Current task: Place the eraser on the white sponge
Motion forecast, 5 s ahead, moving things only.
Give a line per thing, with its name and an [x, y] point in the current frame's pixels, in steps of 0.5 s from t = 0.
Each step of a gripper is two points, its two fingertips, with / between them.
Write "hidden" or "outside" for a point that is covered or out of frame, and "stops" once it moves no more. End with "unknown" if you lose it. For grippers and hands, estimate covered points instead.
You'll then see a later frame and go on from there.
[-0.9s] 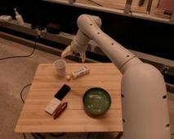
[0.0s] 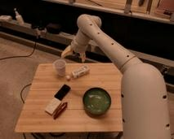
black eraser: [63, 92] [63, 92] [63, 92] [63, 92] [63, 92] [63, 92] [63, 92] [63, 92] [62, 93] [61, 94] [57, 91]
robot's right gripper: [82, 64]/[65, 60] [82, 64]/[65, 60] [82, 64]/[65, 60] [81, 67]/[63, 64] [77, 76]/[59, 75] [76, 82]/[58, 80] [74, 86]/[56, 85] [74, 91]/[57, 89] [72, 94]/[56, 92] [66, 93]/[59, 93] [60, 90]/[59, 90]

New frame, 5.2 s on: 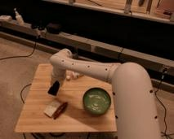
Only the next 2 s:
black eraser: [54, 88] [53, 92] [51, 96] [49, 100] [49, 101]
robot's right gripper: [57, 86]/[56, 86] [57, 93]/[56, 93] [54, 97]/[53, 97] [58, 100]/[48, 97] [61, 101]/[43, 97]

